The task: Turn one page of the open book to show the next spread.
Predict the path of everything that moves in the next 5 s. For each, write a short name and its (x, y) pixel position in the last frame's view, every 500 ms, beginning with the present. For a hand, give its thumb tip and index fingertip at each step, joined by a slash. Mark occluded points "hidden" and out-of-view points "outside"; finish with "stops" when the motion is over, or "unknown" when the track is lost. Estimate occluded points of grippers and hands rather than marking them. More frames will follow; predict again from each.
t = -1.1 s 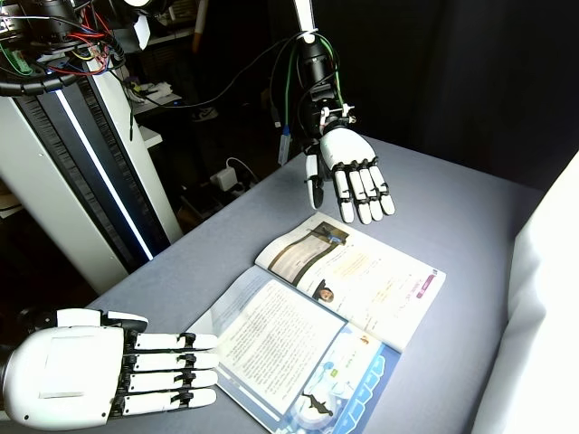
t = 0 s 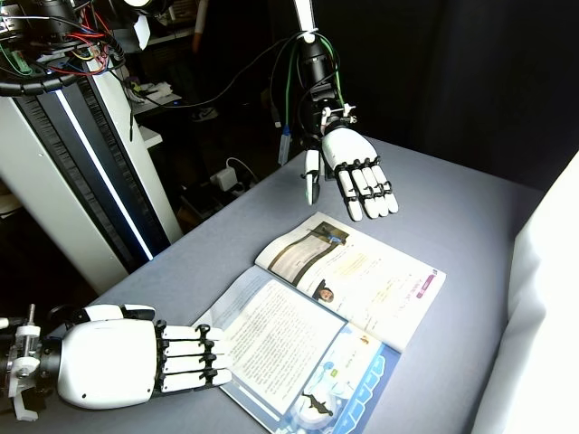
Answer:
book page with blue illustration: (289, 356) (289, 356) (294, 351) (305, 343) (318, 329) (339, 298) (352, 278) (355, 272) (354, 271) (351, 276) (349, 278)
left white robot hand: (154, 313)/(223, 334) (159, 314)/(226, 335) (166, 312)/(232, 332) (178, 307)/(243, 323) (200, 295)/(265, 309) (237, 281)/(290, 283) (258, 250)/(311, 245) (269, 218)/(323, 204) (276, 187)/(328, 168) (280, 176)/(339, 155) (264, 196)/(330, 179)
right white robot hand: (311, 203)/(357, 220) (316, 201)/(362, 215) (314, 199)/(363, 213) (318, 195)/(369, 208) (321, 193)/(371, 202) (329, 192)/(373, 200) (338, 180)/(384, 185) (350, 162)/(403, 158) (363, 143)/(424, 128) (347, 146)/(419, 132) (336, 152)/(407, 139)

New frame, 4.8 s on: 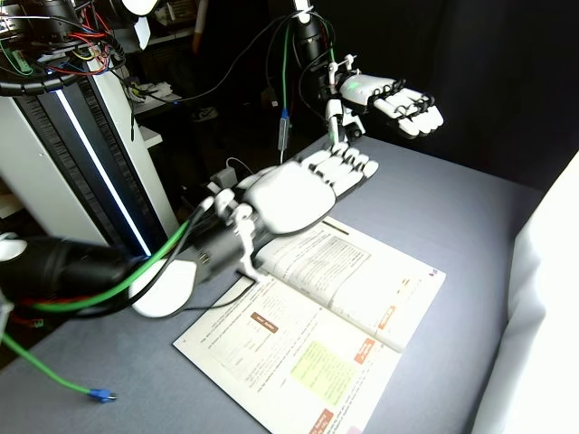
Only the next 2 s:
left white robot hand: (283, 170)/(346, 146) (236, 236)/(307, 227) (184, 288)/(253, 310) (156, 290)/(224, 319) (118, 283)/(166, 302)
right white robot hand: (337, 148)/(415, 135) (333, 158)/(395, 145) (318, 168)/(383, 158) (314, 169)/(382, 162) (325, 170)/(386, 148)

